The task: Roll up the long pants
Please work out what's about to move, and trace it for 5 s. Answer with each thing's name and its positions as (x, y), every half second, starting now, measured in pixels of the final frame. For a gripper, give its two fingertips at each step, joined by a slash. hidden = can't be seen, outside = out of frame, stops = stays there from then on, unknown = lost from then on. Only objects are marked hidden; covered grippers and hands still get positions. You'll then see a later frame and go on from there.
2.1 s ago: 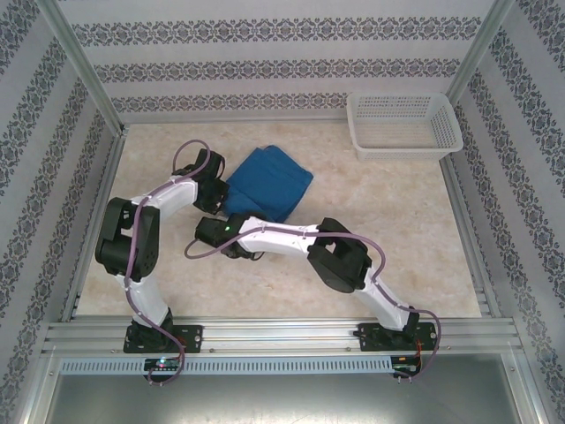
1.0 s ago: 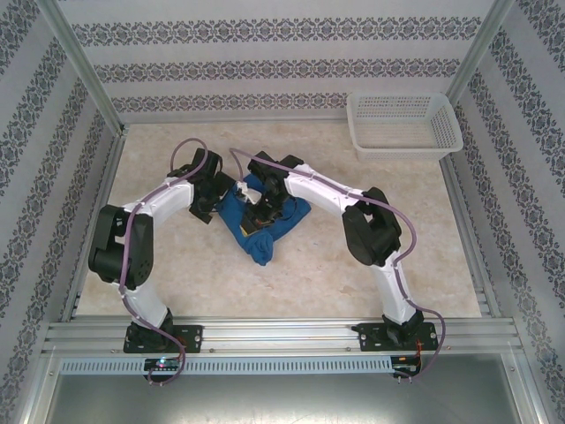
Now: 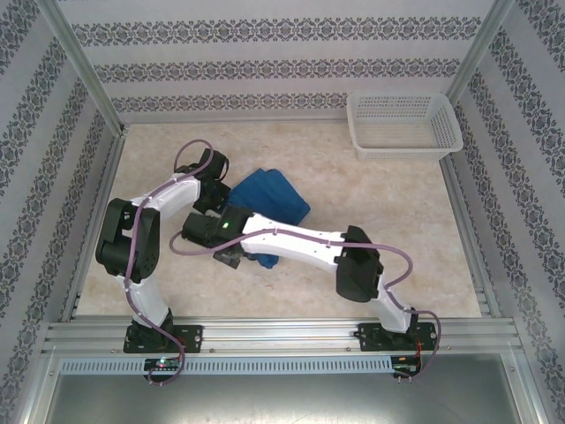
blue long pants: (266, 213) (262, 209) (260, 210) (258, 222) (262, 224) (264, 220) (267, 214) (271, 208) (269, 218) (267, 223) (270, 222)
robot's left gripper: (218, 209)/(222, 204) (213, 215)/(220, 205) (208, 213)/(225, 188) (223, 208)/(229, 199) (227, 205)/(231, 199) (226, 206)/(230, 200) (228, 206)/(232, 200) (219, 208)/(236, 183) (223, 204)/(240, 179) (234, 207)/(251, 182) (239, 201)/(257, 177)
robot's right gripper: (237, 249)/(253, 220) (263, 235)/(263, 234) (260, 236)/(263, 233) (247, 243)/(251, 242) (245, 245)/(270, 224) (241, 255)/(253, 228) (264, 229)/(265, 227) (271, 226)/(273, 224) (265, 228)/(268, 227) (269, 230)/(271, 231) (273, 232)/(275, 233)

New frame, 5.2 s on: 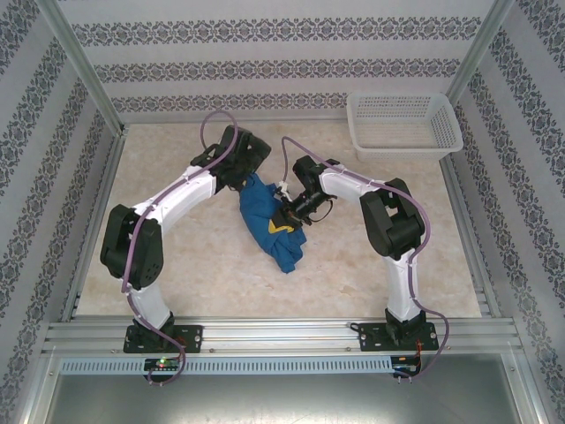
blue long pants: (271, 222) (273, 224) (275, 223) (281, 219) (280, 221) (278, 227) (276, 233) (279, 231) (281, 228) (283, 223) (284, 206)
robot's left gripper: (245, 177)/(264, 153) (242, 197)/(262, 175) (237, 210)/(259, 190) (256, 205)/(266, 194) (259, 201)/(262, 198) (249, 213)/(253, 210) (252, 215)/(255, 212) (255, 217)/(258, 214) (260, 213)/(263, 210) (256, 196)/(277, 173) (213, 160)/(229, 133)
robot's right gripper: (273, 232)/(275, 233) (274, 232)/(275, 233) (274, 230)/(276, 231) (279, 227)/(280, 228) (280, 225)/(306, 220) (259, 243)/(281, 219) (255, 249)/(274, 224) (253, 254)/(272, 228) (273, 235)/(275, 231) (271, 225)/(274, 221) (283, 217)/(288, 216)

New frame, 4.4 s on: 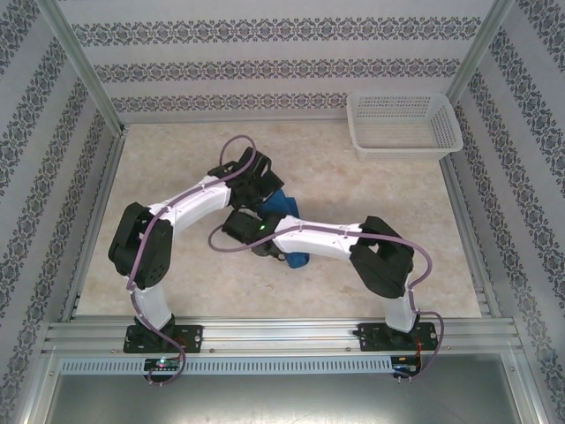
blue long pants: (282, 226) (284, 210) (282, 190) (274, 167) (305, 134) (354, 114) (390, 108) (413, 122) (412, 123) (406, 127) (404, 128)
robot's left gripper: (255, 210)/(277, 189) (217, 152)/(233, 124) (208, 178)/(224, 152) (206, 180)/(223, 153) (186, 170)/(201, 141) (179, 164)/(194, 135) (177, 162)/(193, 134) (175, 158)/(190, 130) (176, 156)/(191, 129) (177, 157)/(191, 130) (154, 150)/(177, 129)
robot's right gripper: (272, 232)/(275, 228) (283, 222)/(288, 220) (280, 196)/(283, 198) (280, 172)/(282, 176) (317, 124)/(317, 128) (360, 108)/(361, 113) (393, 107)/(393, 112) (412, 122)/(412, 126) (406, 120)/(407, 124) (410, 81)/(419, 109) (383, 108)/(414, 121)

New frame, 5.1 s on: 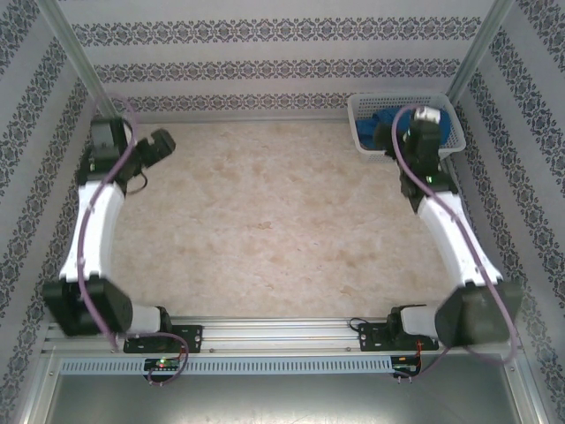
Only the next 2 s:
robot's left gripper: (140, 158)/(168, 142) (137, 195)/(168, 184) (159, 209)/(189, 205) (171, 201)/(200, 202) (171, 201)/(200, 202)
robot's right gripper: (385, 128)/(419, 139) (379, 196)/(410, 201) (367, 196)/(397, 198) stops

